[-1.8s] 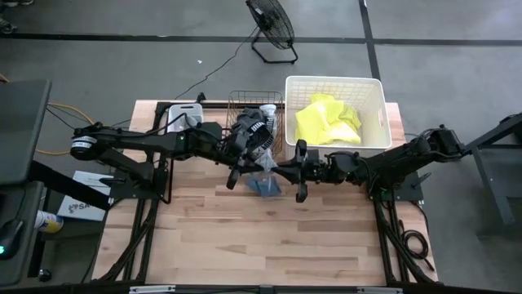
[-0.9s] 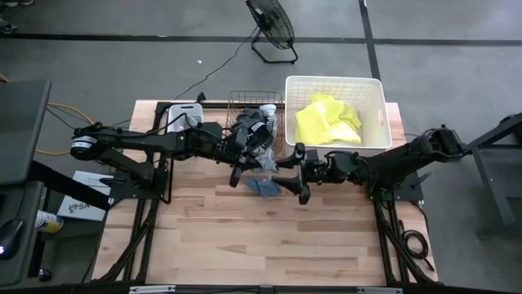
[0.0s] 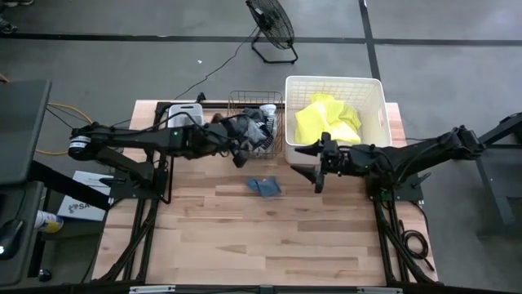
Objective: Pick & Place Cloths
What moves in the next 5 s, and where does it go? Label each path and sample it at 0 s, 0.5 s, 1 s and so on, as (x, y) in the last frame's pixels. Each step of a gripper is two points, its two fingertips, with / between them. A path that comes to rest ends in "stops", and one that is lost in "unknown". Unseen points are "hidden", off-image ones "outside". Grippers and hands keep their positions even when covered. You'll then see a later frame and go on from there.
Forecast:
light gray cloth: (255, 131) (226, 129) (200, 129) (194, 128) (191, 127) stops
robot's left gripper: (250, 134)/(250, 134) (208, 119)/(208, 119) (189, 118)/(189, 118) (186, 127)/(186, 127) (186, 132)/(186, 132) (184, 129)/(191, 131) (181, 119)/(189, 122) (206, 116)/(207, 118) (211, 140)/(211, 140) (217, 155)/(217, 155) (221, 163)/(221, 163)
robot's right gripper: (291, 166)/(294, 150) (291, 161)/(296, 147) (293, 152)/(300, 139) (293, 150)/(301, 138) (294, 148)/(302, 136) (294, 149)/(302, 137) (294, 149)/(302, 137) (294, 152)/(301, 140) (288, 164)/(295, 149) (280, 181)/(285, 166) (279, 191)/(283, 177)

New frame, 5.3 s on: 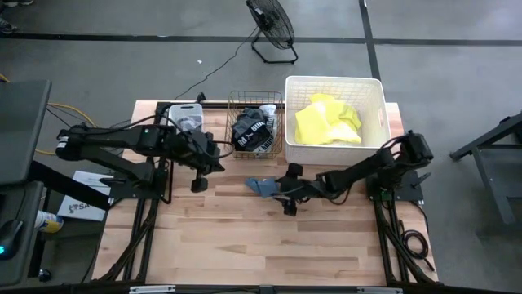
blue cloth: (264, 186) (263, 188) (261, 189) (260, 190) (262, 186) (274, 171) (283, 163) (282, 162) (279, 161) stops
robot's left gripper: (224, 168)/(224, 168) (228, 170)/(228, 170) (228, 170)/(228, 170) (229, 170)/(229, 170) (236, 166)/(236, 166) (250, 151)/(251, 163) (267, 154)/(270, 169) (277, 154)/(279, 170) (280, 153)/(281, 170) (282, 158)/(281, 175) (282, 156)/(282, 167)
robot's right gripper: (274, 198)/(276, 183) (269, 197)/(271, 182) (270, 194)/(271, 187) (269, 197)/(269, 197) (271, 190)/(271, 190) (285, 174)/(285, 174) (293, 167)/(293, 167) (293, 165)/(293, 165) (287, 165)/(287, 165) stops

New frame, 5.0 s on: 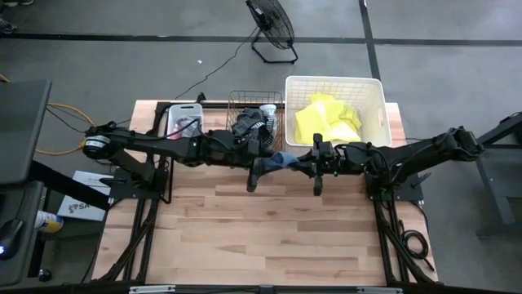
blue cloth: (277, 163) (273, 166) (264, 152) (254, 138) (240, 129) (217, 128) (194, 127) (186, 126) (184, 128) stops
robot's left gripper: (282, 156)/(282, 167) (283, 163)/(283, 164) (283, 163)/(283, 163) (274, 149)/(274, 149) (231, 124)/(232, 125) (199, 124)/(199, 124) (192, 122)/(192, 122) (188, 116)/(188, 116) (184, 111)/(184, 111) (189, 118)/(189, 118) (190, 126)/(190, 126)
robot's right gripper: (287, 163)/(287, 163) (287, 163)/(287, 163) (291, 166)/(292, 159) (306, 167)/(305, 155) stops

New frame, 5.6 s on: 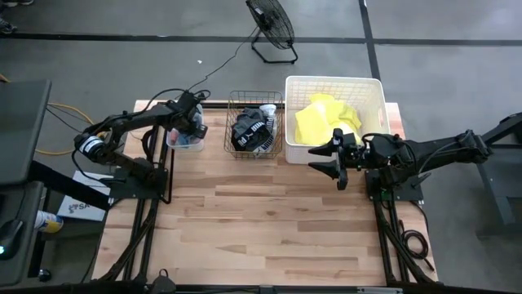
robot's left gripper: (190, 127)/(192, 128) (187, 120)/(196, 123) (183, 134)/(185, 134) (186, 130)/(186, 130) (181, 123)/(184, 124) (184, 132)/(189, 134) (189, 140)/(189, 140) (189, 139)/(189, 139) (185, 136)/(185, 136) (185, 132)/(185, 132) (192, 125)/(192, 125)
robot's right gripper: (308, 163)/(308, 152) (308, 164)/(308, 152) (308, 166)/(308, 156) (308, 166)/(308, 156) (308, 166)/(308, 156) (308, 166)/(308, 156) (308, 166)/(308, 156) (308, 167)/(308, 156) (308, 167)/(308, 156) (308, 167)/(308, 157) (316, 173)/(314, 163)

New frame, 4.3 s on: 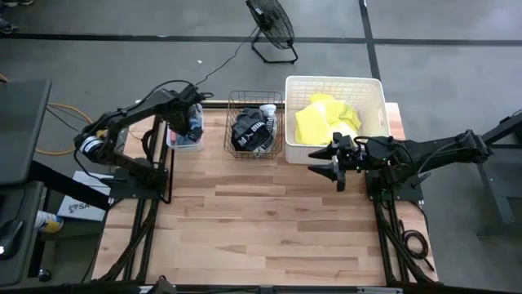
robot's left gripper: (183, 133)/(183, 133) (185, 128)/(185, 128) (198, 123)/(199, 123) (214, 131)/(214, 131) (228, 145)/(228, 145) (232, 151)/(232, 151) (229, 155)/(229, 156) (230, 163)/(230, 163) (224, 180)/(224, 180) (216, 177)/(216, 178) (211, 168)/(211, 168)
robot's right gripper: (308, 167)/(308, 157) (311, 173)/(309, 163) (326, 171)/(325, 161) (323, 175)/(322, 166) (330, 175)/(327, 166) (329, 178)/(327, 169) (330, 182)/(327, 173) stops

